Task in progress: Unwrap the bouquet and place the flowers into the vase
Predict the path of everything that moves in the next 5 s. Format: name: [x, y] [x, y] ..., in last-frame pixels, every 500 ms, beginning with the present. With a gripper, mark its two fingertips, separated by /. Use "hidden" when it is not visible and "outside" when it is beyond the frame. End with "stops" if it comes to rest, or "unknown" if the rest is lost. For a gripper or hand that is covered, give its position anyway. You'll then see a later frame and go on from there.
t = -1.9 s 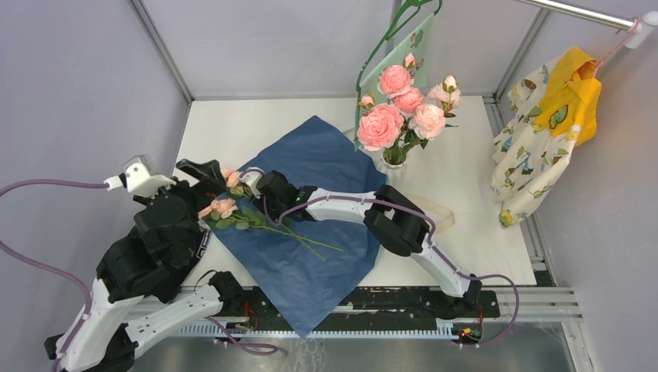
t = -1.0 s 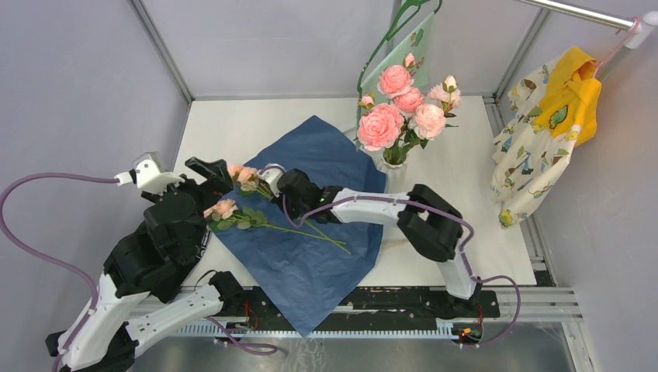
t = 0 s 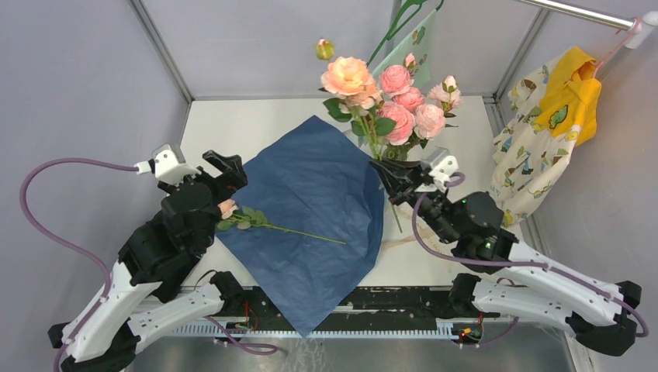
peach rose stem: [358, 110] [413, 88] [407, 60] [412, 53] [412, 63] [408, 86] [406, 113] [406, 123] stops
robot's left gripper: [209, 172]/[238, 156] [214, 171]/[242, 155] [215, 171]/[243, 156] [218, 171]/[247, 156] [223, 169]/[252, 154] [231, 169]/[261, 155] [237, 169]/[267, 156] [242, 169]/[272, 156] [250, 166]/[281, 155] [197, 160]/[224, 141] [184, 171]/[211, 152]
robot's right gripper: [371, 156]/[372, 155] [406, 137]/[407, 136] [402, 103]/[403, 102] [403, 82]/[404, 82] [400, 103]/[401, 103] [400, 129]/[401, 129] [391, 147]/[406, 143] [388, 150]/[423, 141] [398, 163]/[430, 148] [327, 232]/[344, 203] [262, 239]/[275, 215]

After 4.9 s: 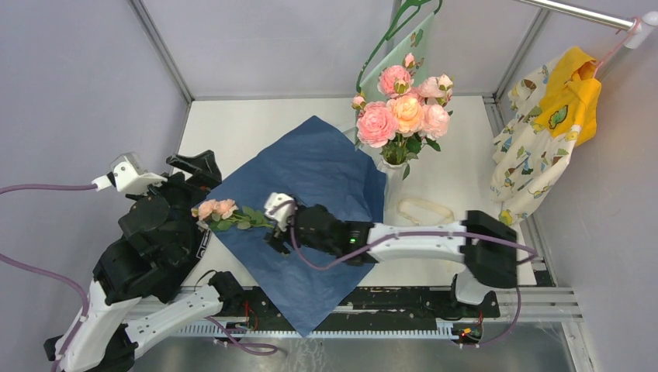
peach rose stem: [250, 221] [250, 221] [250, 221] [251, 223] [259, 222] [286, 194] [317, 155] [326, 150] [324, 153] [317, 162] [319, 156]
robot's left gripper: [184, 170]/[211, 151] [185, 174]/[212, 155] [186, 174]/[214, 155] [194, 173]/[223, 156] [194, 173]/[223, 156] [195, 173]/[224, 157] [210, 169]/[240, 153] [281, 158]/[308, 157] [319, 165]/[337, 179] [328, 164]/[334, 169] [329, 165]/[329, 165]
robot's right gripper: [267, 239]/[282, 213] [262, 243]/[272, 223] [260, 224]/[268, 209] [260, 227]/[263, 222] [267, 226]/[267, 226] [291, 201]/[292, 200] [331, 173]/[332, 172] [345, 174]/[346, 174] [342, 177]/[343, 176] [331, 189]/[332, 188] [327, 194]/[335, 184]

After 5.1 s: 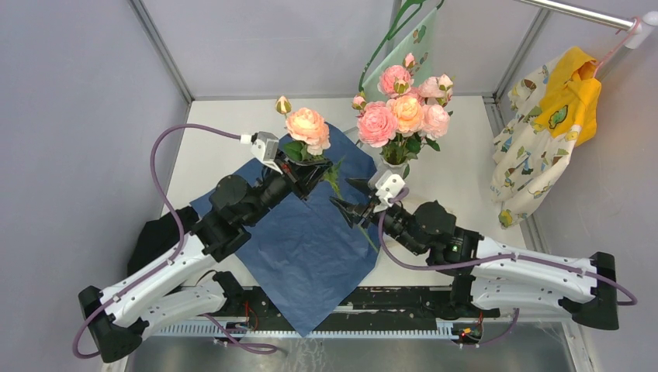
peach rose stem: [320, 154] [319, 118] [331, 109] [335, 103] [345, 109] [354, 120] [362, 126] [367, 132] [370, 139] [367, 142] [365, 143]
robot's left gripper: [330, 160]/[330, 160] [332, 120]/[333, 120] [344, 105]/[344, 105] [353, 90]/[353, 90] [353, 94]/[353, 95] [359, 117]/[360, 117] [375, 129]/[375, 129] [383, 133]/[383, 134] [380, 138]/[391, 148] [360, 135]/[376, 145] [323, 151]/[342, 156]
robot's right gripper: [329, 197]/[345, 178] [373, 193]/[397, 175] [386, 192]/[411, 176] [390, 190]/[416, 175] [389, 190]/[416, 175] [389, 191]/[416, 176] [387, 193]/[417, 177] stops

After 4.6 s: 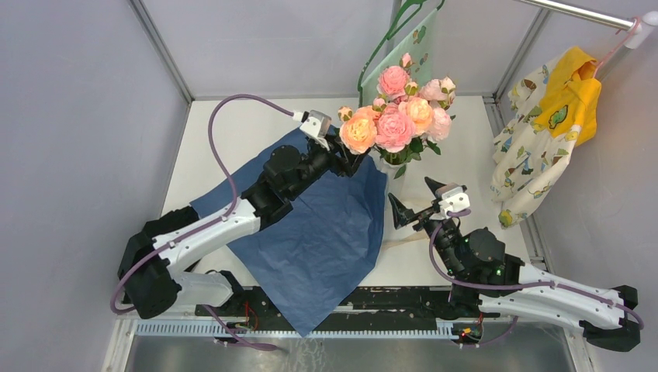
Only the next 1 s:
robot's left gripper: [352, 137]/[369, 147] [299, 159]/[319, 162] [223, 186]/[241, 178]

